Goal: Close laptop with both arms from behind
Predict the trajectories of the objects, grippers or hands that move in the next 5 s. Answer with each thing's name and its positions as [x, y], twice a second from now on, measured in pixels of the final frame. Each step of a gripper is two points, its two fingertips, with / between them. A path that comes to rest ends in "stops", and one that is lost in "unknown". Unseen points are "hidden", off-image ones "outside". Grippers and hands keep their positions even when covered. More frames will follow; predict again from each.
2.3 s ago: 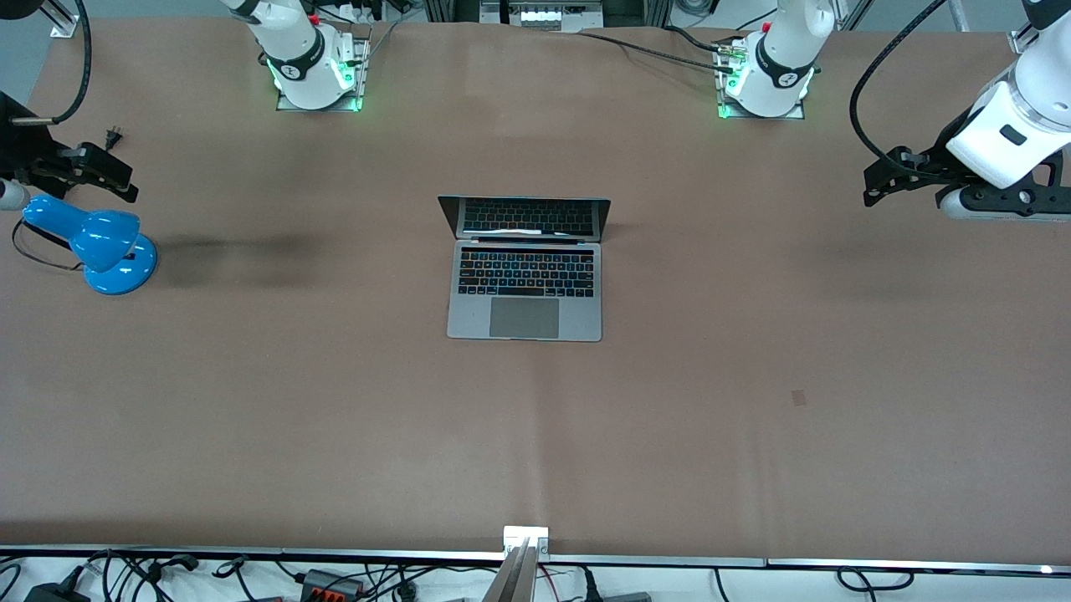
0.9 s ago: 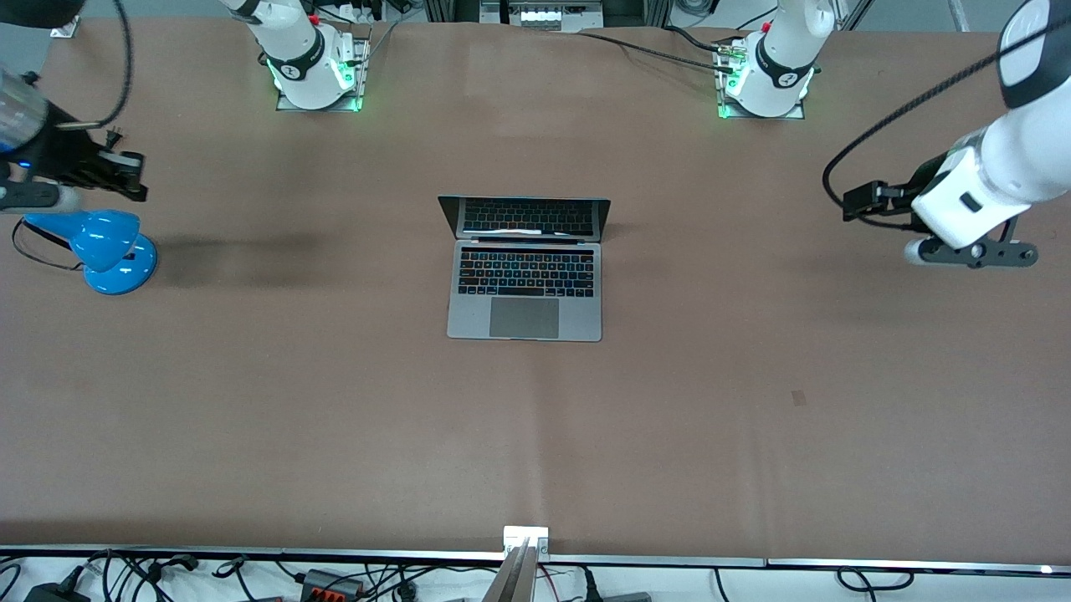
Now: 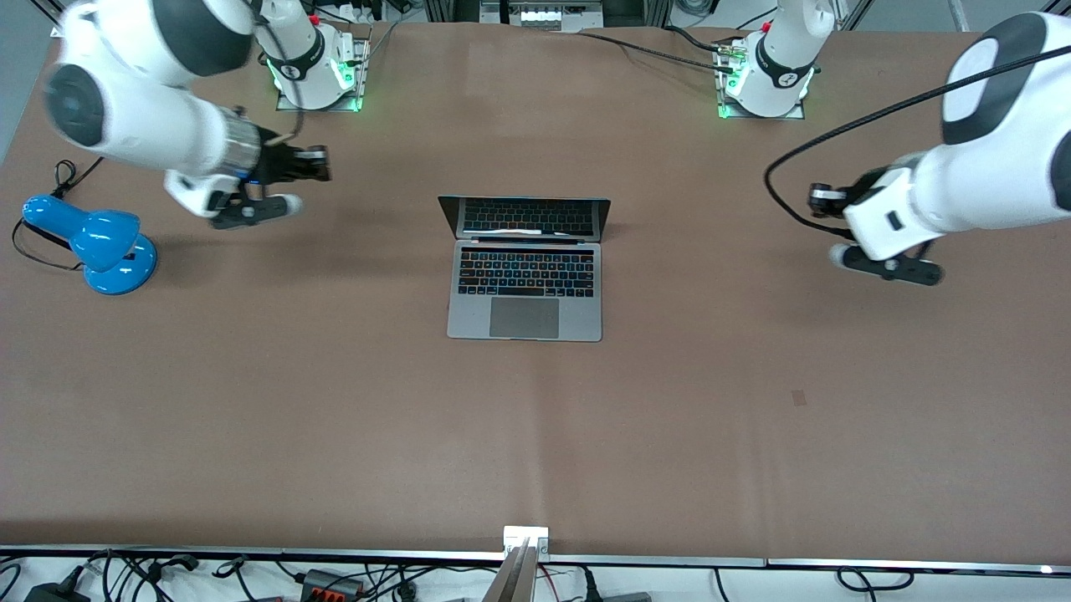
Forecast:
silver laptop: [525, 269] [525, 269] [525, 269] [525, 269] [525, 269] [525, 274] [525, 280] [525, 285] stops
robot's left gripper: [812, 210]/[815, 210] [707, 155]/[708, 156] [645, 150]/[646, 150] [601, 171]/[601, 172] [583, 202]/[584, 202] [581, 213]/[582, 213] [582, 238]/[582, 238] [581, 269]/[582, 269] [585, 299]/[586, 299] [582, 309]/[582, 309] [581, 312]/[582, 312]
robot's right gripper: [330, 175]/[331, 175] [430, 160]/[431, 159] [455, 172]/[456, 172] [456, 177]/[457, 177] [458, 178]/[459, 178] [470, 194]/[470, 194] [478, 224]/[479, 224] [468, 253]/[469, 253] [470, 277]/[470, 277] [474, 292]/[475, 292] [474, 296]/[475, 296]

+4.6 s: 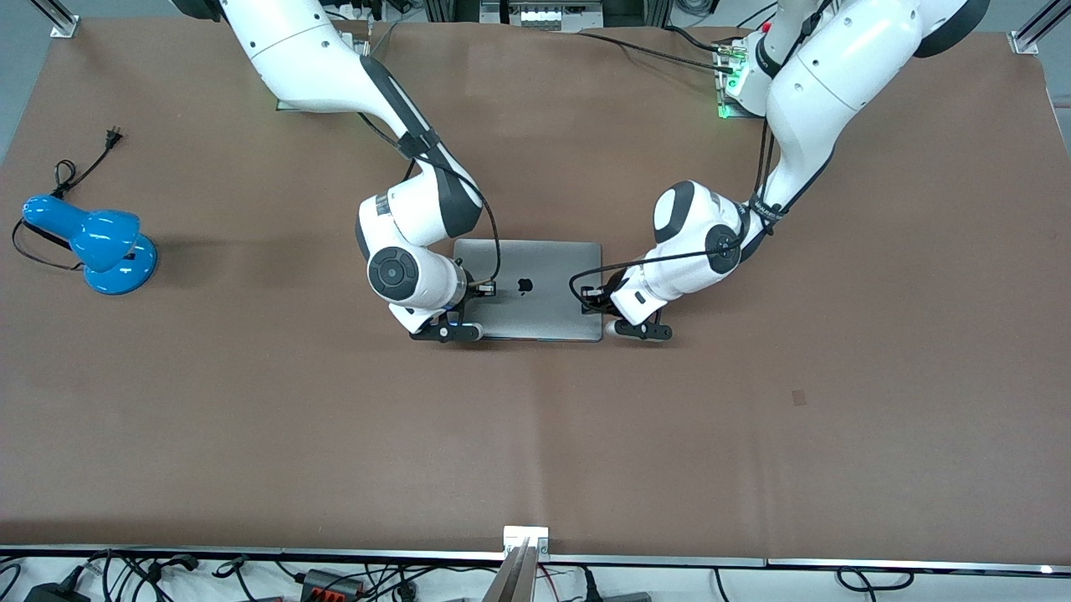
robot's left gripper: [581, 310]/[582, 310] [581, 312]/[582, 312] [582, 313]/[582, 313] [593, 313]/[594, 313] [636, 274]/[637, 274] [708, 240]/[738, 248] [765, 227]/[829, 236] [864, 241]/[934, 236] [872, 199]/[943, 196] [852, 194]/[924, 195] [853, 192]/[925, 192]
robot's right gripper: [475, 293]/[475, 293] [473, 297]/[474, 297] [474, 298]/[474, 298] [475, 303]/[475, 303] [425, 305]/[425, 305] [337, 300]/[362, 300] [211, 282]/[272, 284] [127, 286]/[188, 292] [47, 281]/[114, 286] [56, 264]/[121, 268] [72, 222]/[136, 225]

